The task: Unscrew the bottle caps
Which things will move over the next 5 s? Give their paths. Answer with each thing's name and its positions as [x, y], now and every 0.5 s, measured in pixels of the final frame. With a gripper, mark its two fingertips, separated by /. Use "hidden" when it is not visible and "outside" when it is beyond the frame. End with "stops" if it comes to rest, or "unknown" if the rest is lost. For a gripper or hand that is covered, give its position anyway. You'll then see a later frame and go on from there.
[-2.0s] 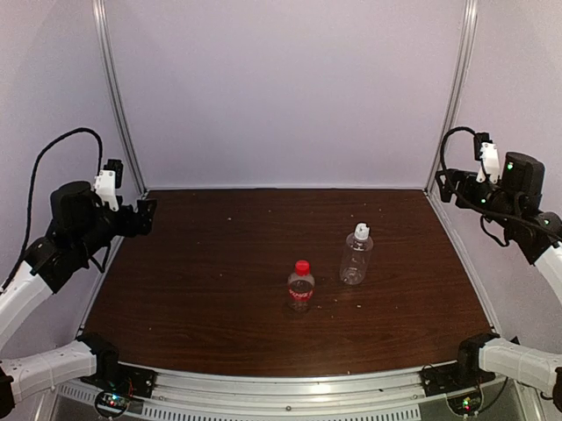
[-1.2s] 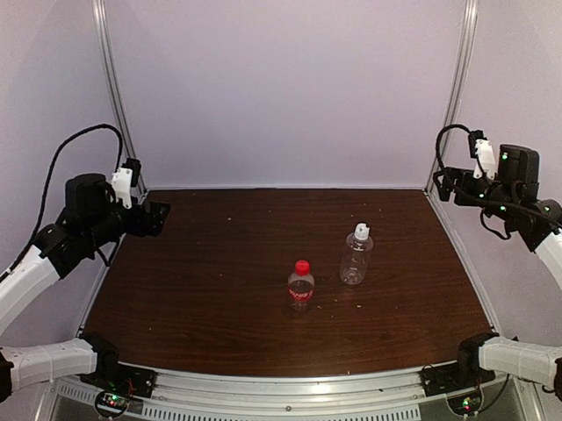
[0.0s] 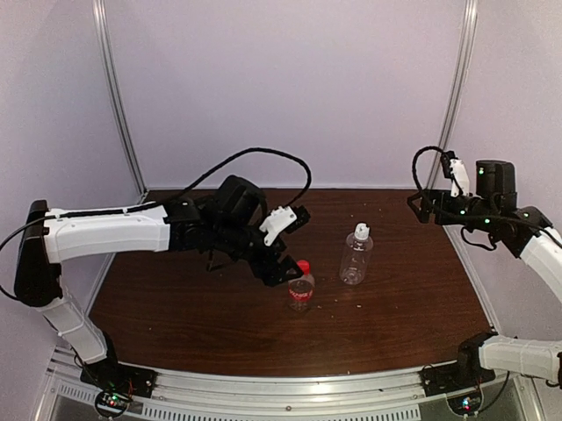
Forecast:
clear cola bottle with red label: [301, 289] [301, 289] [301, 281] [300, 265] [297, 246] [300, 237] [299, 237] [295, 239] [291, 243] [291, 241] [291, 236]
red bottle cap: [302, 267] [303, 267] [301, 257] [292, 238] [280, 214] [277, 204] [275, 204] [274, 204] [273, 205] [273, 202] [270, 201]
robot's left gripper: [285, 250]/[301, 275] [299, 263]/[310, 279] [302, 265]/[308, 274] [280, 215]/[286, 221] [283, 211]/[287, 216] [283, 207]/[286, 212] [282, 207]/[285, 212] [273, 197]/[275, 211] [274, 197]/[270, 209] [277, 198]/[275, 204] [269, 197]/[275, 198]
robot's right gripper: [407, 201]/[435, 201] [400, 207]/[428, 207] [392, 212]/[420, 209] [364, 224]/[385, 209] [302, 244]/[318, 218] [289, 252]/[301, 226] [289, 247]/[296, 228] [285, 254]/[289, 237] [284, 255]/[282, 239] [283, 253]/[281, 239] [281, 244]/[289, 229]

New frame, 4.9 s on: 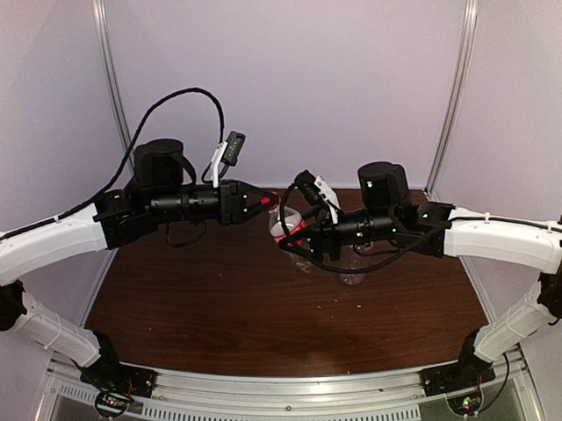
clear cola bottle with red label: [291, 236] [292, 236] [287, 251] [286, 252] [286, 251] [289, 235] [296, 223] [291, 232] [285, 248] [283, 250] [283, 245]
red bottle cap: [270, 201] [273, 203] [265, 217] [267, 214] [266, 212] [270, 196] [278, 186] [273, 196] [267, 208] [267, 208] [267, 203]
robot's left gripper: [270, 196]/[275, 198] [253, 194]/[266, 193] [250, 191]/[254, 210] [269, 206]/[265, 222] [270, 206]/[268, 213] [271, 191]/[276, 193] [269, 182]/[280, 181] [250, 163]/[263, 175] [269, 185]/[261, 204] [273, 198]/[267, 212] [272, 199]/[270, 206]
robot's right gripper: [281, 244]/[289, 229] [282, 245]/[292, 231] [281, 262]/[282, 248] [282, 263]/[277, 249] [282, 263]/[277, 249] [280, 241]/[286, 226] [283, 228]/[294, 214] [281, 244]/[286, 229] [280, 259]/[276, 244] [280, 259]/[273, 245] [277, 255]/[273, 241]

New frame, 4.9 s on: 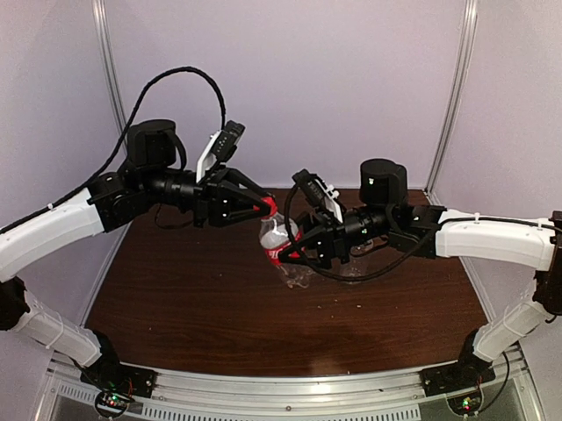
clear cola bottle with red label: [283, 248] [286, 234] [288, 224] [284, 237] [283, 245] [284, 246] [284, 240] [287, 227] [288, 229] [286, 239] [285, 243]
red bottle cap: [267, 206] [268, 194] [269, 186] [265, 200] [265, 204] [267, 203] [267, 199] [268, 190] [269, 191] [268, 200] [268, 201]
robot's left gripper: [273, 202]/[270, 209] [268, 185]/[275, 186] [266, 179]/[281, 179] [249, 162]/[261, 176] [269, 186]/[262, 208] [273, 193]/[268, 204] [273, 190]/[272, 198] [268, 182]/[277, 182] [263, 177]/[284, 185] [255, 174]/[255, 198] [276, 196]/[267, 216]
robot's right gripper: [279, 258]/[273, 245] [275, 233]/[283, 219] [278, 229]/[288, 216] [276, 248]/[279, 234] [280, 255]/[273, 241] [281, 256]/[273, 243] [278, 249]/[275, 236] [278, 232]/[285, 220] [279, 239]/[285, 226] [280, 249]/[277, 236] [283, 253]/[275, 241]

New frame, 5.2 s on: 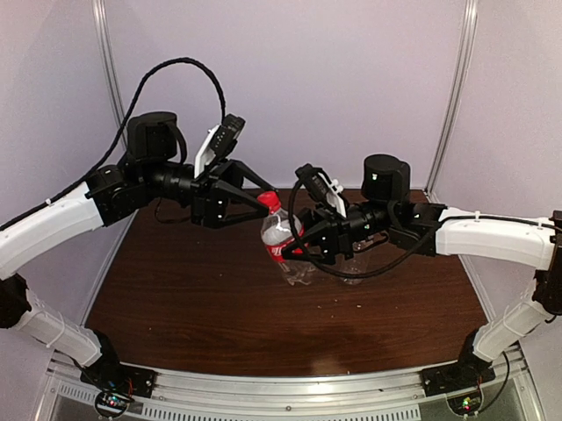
clear cola bottle with red label: [285, 244] [285, 244] [285, 221] [288, 223] [289, 235] [287, 243] [286, 244] [286, 243] [285, 235] [286, 225] [286, 232]
red bottle cap: [269, 201] [270, 201] [267, 184] [271, 185] [271, 198] [269, 203] [269, 203] [270, 202] [268, 194] [266, 187] [268, 193]
robot's left gripper: [276, 195]/[267, 211] [275, 195]/[271, 204] [268, 178]/[275, 180] [264, 173]/[281, 177] [258, 162]/[264, 184] [273, 186]/[265, 211] [275, 194]/[269, 208] [276, 198]/[271, 209] [273, 191]/[272, 199] [268, 181]/[276, 182] [265, 174]/[279, 181]
robot's right gripper: [283, 253]/[275, 241] [282, 253]/[274, 241] [275, 227]/[282, 214] [280, 227]/[288, 215] [281, 248]/[282, 233] [283, 256]/[276, 243] [283, 255]/[275, 242] [283, 255]/[275, 242] [279, 246]/[275, 233] [276, 229]/[282, 217] [278, 240]/[281, 227]

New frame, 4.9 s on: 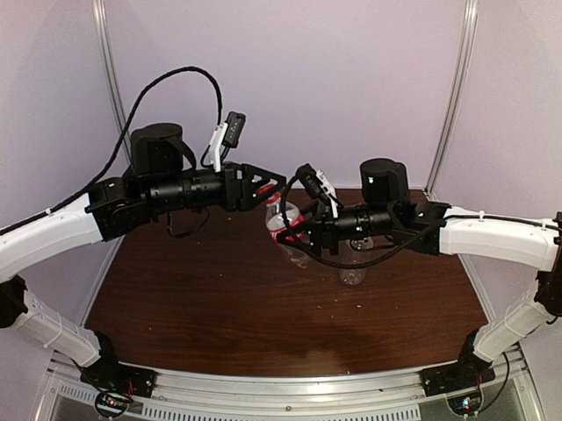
clear cola bottle with red label: [286, 231] [285, 238] [285, 242] [284, 243] [284, 239] [287, 220] [288, 225] [288, 235] [287, 244] [285, 244] [285, 239]
red bottle cap: [268, 191] [269, 196] [268, 197] [269, 198] [269, 195] [270, 180] [271, 185] [271, 194] [269, 202] [268, 201] [268, 195]
robot's left gripper: [269, 177]/[284, 181] [260, 174]/[257, 194] [279, 187]/[265, 208] [278, 189]/[268, 204] [276, 193]/[272, 201] [272, 176]/[280, 177] [274, 178]/[290, 180] [264, 169]/[272, 185] [268, 174]/[255, 195] [272, 183]/[256, 203] [274, 191]/[264, 204]
robot's right gripper: [278, 238]/[282, 226] [281, 247]/[277, 234] [283, 251]/[273, 240] [282, 252]/[272, 241] [280, 251]/[272, 239] [277, 226]/[283, 213] [280, 230]/[286, 218] [280, 244]/[281, 230] [284, 256]/[276, 243] stops

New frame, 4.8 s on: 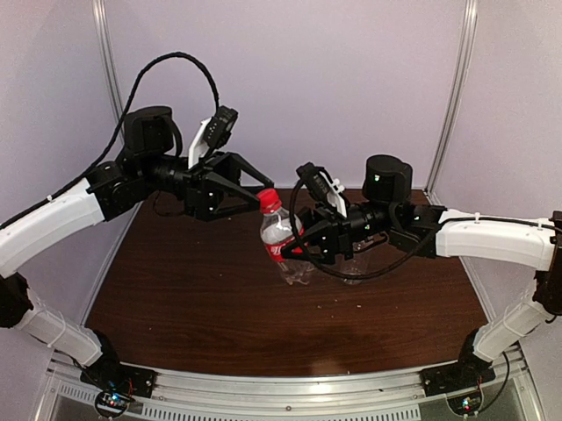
clear cola bottle with red label: [284, 242] [285, 233] [288, 222] [292, 212] [292, 218] [289, 225] [288, 233] [287, 239] [287, 238] [289, 235] [296, 230]
red bottle cap: [268, 198] [269, 190] [273, 178] [277, 170] [277, 176] [275, 182] [276, 188] [275, 191] [249, 231] [213, 253] [219, 260]
robot's left gripper: [272, 187]/[259, 205] [274, 194]/[269, 202] [273, 174]/[278, 177] [276, 170]/[285, 171] [281, 170]/[292, 172] [272, 164]/[288, 171] [268, 162]/[265, 184] [286, 181]/[276, 198] [285, 183]/[278, 194] [272, 180]/[267, 197] [220, 152]/[234, 164]
robot's right gripper: [282, 253]/[273, 241] [281, 252]/[273, 239] [278, 223]/[284, 211] [281, 217]/[290, 206] [280, 224]/[286, 211] [280, 231]/[284, 218] [284, 243]/[279, 229] [284, 248]/[276, 235] [285, 248]/[276, 235] [284, 243]/[279, 231] [292, 240]/[290, 230]

